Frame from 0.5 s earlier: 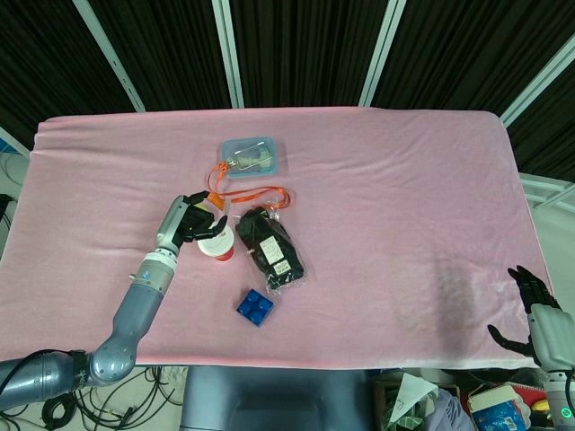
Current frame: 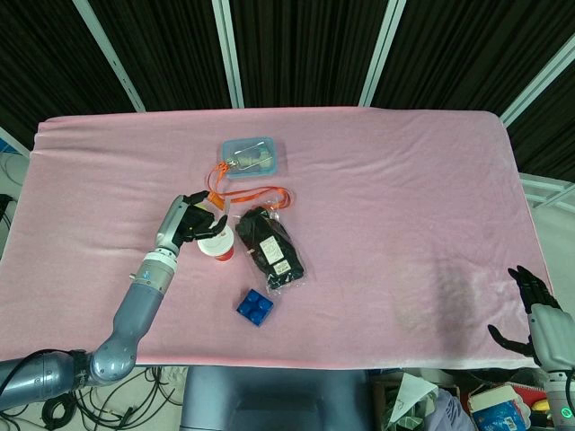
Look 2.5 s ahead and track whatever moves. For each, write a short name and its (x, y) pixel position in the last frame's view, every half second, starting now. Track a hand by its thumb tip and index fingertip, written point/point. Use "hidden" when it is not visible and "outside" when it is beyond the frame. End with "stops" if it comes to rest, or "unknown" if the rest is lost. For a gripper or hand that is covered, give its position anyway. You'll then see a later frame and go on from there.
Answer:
small translucent plastic tube: (226, 211) (226, 211) (226, 211) (222, 232) stops
left robot hand: (226, 216)/(223, 208) (226, 216)/(223, 208) (226, 216)/(223, 209) (231, 224)/(226, 211) (225, 223)/(220, 209) (212, 232)/(207, 197)

